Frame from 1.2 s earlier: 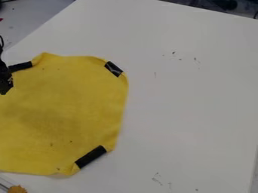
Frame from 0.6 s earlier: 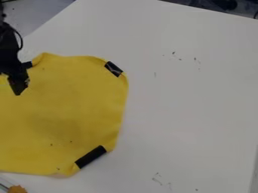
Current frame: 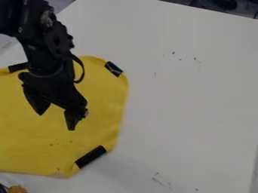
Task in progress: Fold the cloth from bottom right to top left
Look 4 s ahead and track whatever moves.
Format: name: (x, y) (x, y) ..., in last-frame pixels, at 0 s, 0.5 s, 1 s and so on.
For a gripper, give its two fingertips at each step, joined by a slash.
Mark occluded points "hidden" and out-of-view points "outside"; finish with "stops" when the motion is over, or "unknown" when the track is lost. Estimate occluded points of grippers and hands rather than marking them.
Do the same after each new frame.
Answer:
yellow cloth with black tape: (54, 114) (54, 114) (55, 114) (53, 110) (49, 98) (46, 93) (45, 92) stops
black robot gripper: (71, 130)/(41, 115) (102, 163)/(72, 149) (101, 162)/(84, 155) (94, 145)/(87, 143) (83, 102)/(77, 100) (69, 84)/(63, 81) (57, 84)/(49, 80) (49, 79)/(36, 70) (40, 70)/(25, 56)

